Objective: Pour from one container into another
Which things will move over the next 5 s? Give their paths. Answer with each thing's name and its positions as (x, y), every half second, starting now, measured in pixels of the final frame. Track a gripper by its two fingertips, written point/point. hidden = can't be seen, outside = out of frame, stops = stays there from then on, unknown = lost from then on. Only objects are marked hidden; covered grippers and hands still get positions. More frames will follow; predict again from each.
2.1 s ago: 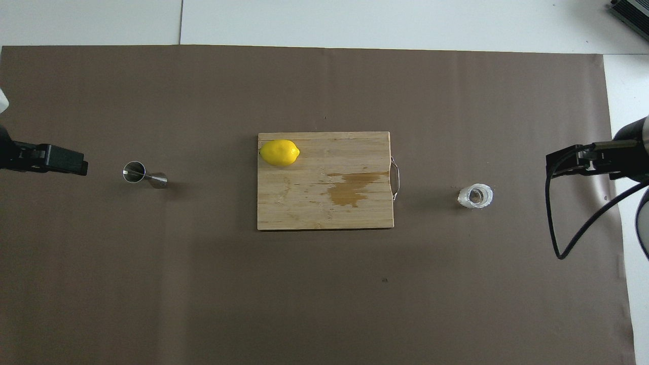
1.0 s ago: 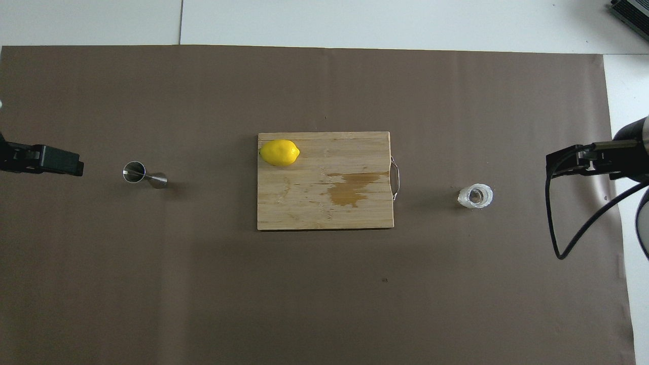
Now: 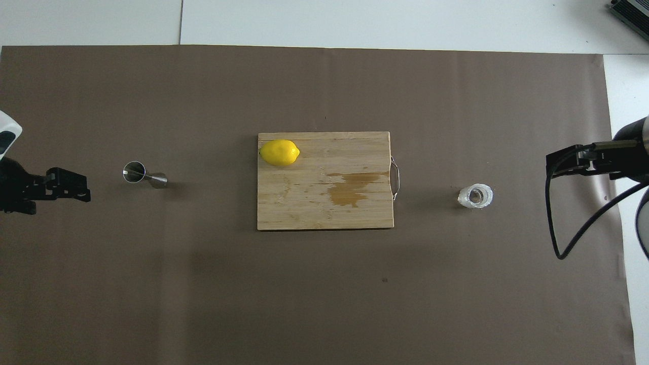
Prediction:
robot's left gripper: (84, 195)/(32, 207) (94, 180)/(62, 218) (85, 145)/(85, 191) (101, 150)/(117, 186) (112, 161)/(133, 193) (119, 159)/(142, 189) (118, 159)/(142, 187) (118, 158)/(142, 186) (121, 159)/(143, 185) (124, 160)/(143, 183) (127, 162)/(144, 181)

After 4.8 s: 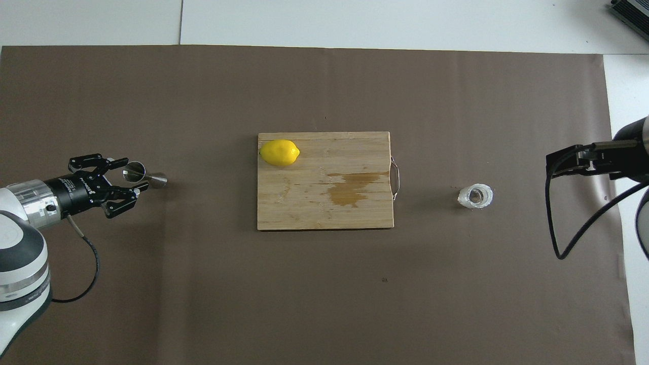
steel jigger: (144, 175) (145, 175) (145, 175) (149, 167) (189, 149) (250, 139) (311, 151) (334, 165) (349, 175) stops
robot's left gripper: (124, 161)/(144, 183) (130, 164)/(143, 179) (130, 164)/(143, 179) (135, 158)/(147, 175) (167, 129)/(178, 148) (238, 119)/(253, 138) (307, 139)/(323, 157) (329, 153)/(345, 170) (343, 164)/(358, 181) (348, 168)/(362, 184) (340, 162)/(365, 191)

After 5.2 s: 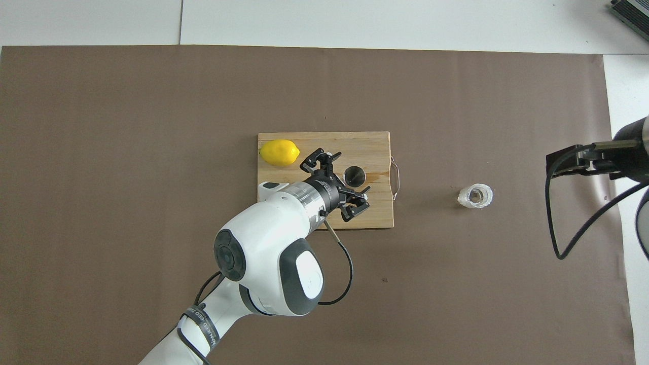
small clear glass: (475, 196) (475, 196) (475, 196) (475, 196) (475, 196) (475, 196) (475, 196) (474, 196) (474, 196) (463, 189) (447, 179)
robot's left gripper: (339, 154)/(366, 185) (321, 124)/(344, 162) (284, 93)/(300, 139) (260, 76)/(259, 127) (241, 84)/(219, 125) (207, 113)/(165, 129) (144, 131)/(98, 132) (73, 145)/(24, 142) (66, 151)/(12, 151) (86, 168)/(27, 167) (89, 173)/(32, 174)
robot's right gripper: (611, 172)/(552, 171) (611, 172)/(552, 171) (610, 171)/(551, 173) (593, 166)/(545, 189) (548, 168)/(522, 204) (515, 174)/(507, 211) (488, 174)/(486, 209) (473, 180)/(473, 214) (471, 186)/(471, 210) (468, 186)/(467, 204) (448, 173)/(444, 192)

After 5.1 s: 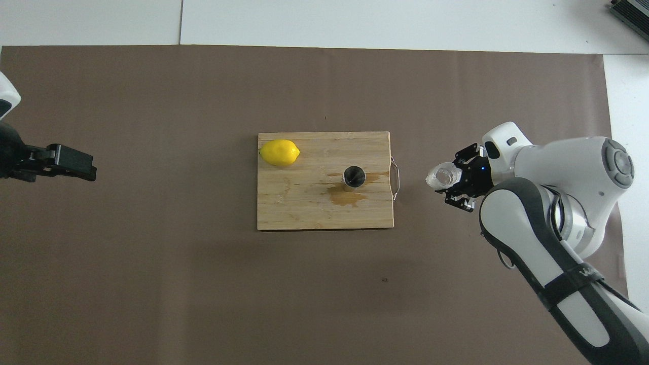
small clear glass: (443, 176) (418, 164) (386, 157) hidden hidden hidden hidden (382, 152) (384, 153) (382, 154) (380, 155)
robot's right gripper: (442, 170)/(438, 189) (423, 158)/(416, 178) (396, 147)/(388, 167) (381, 147)/(377, 168) (381, 149)/(380, 171) (378, 145)/(382, 166) (378, 141)/(384, 162) (379, 139)/(387, 159) (381, 139)/(389, 160) (378, 141)/(387, 161) (374, 142)/(384, 162)

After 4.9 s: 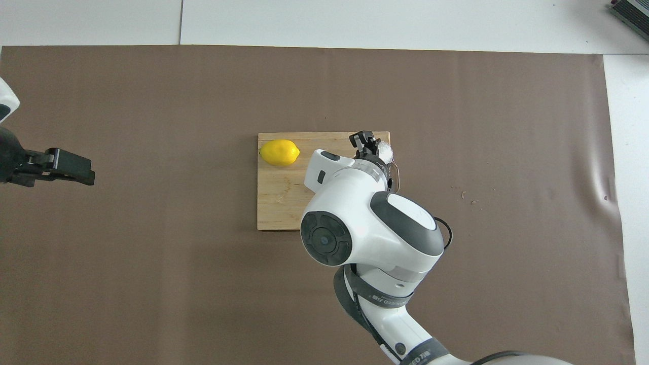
small clear glass: (380, 155) (378, 156) (376, 159) hidden (416, 155) (451, 167) (465, 178) (470, 185) stops
robot's right gripper: (376, 141)/(385, 161) (374, 142)/(383, 162) (373, 148)/(380, 169) (396, 141)/(399, 163) (427, 142)/(427, 163) (458, 158)/(458, 178) (463, 172)/(464, 191) (467, 179)/(469, 197) (473, 167)/(475, 202) (503, 155)/(492, 193) (546, 149)/(511, 176)

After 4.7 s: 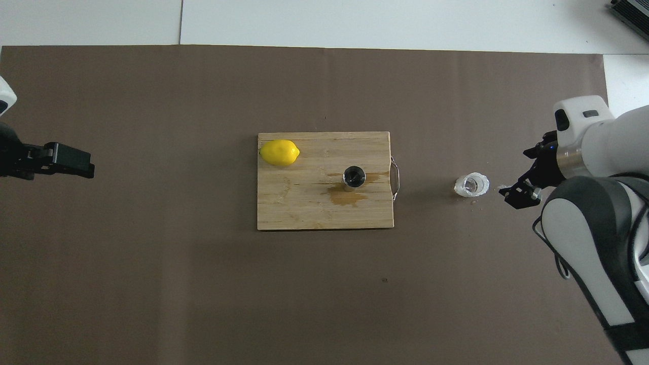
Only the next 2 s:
robot's right gripper: (526, 155)/(504, 192) (555, 154)/(510, 167) (575, 174)/(525, 170) (594, 176)/(540, 174) (595, 176)/(541, 174)

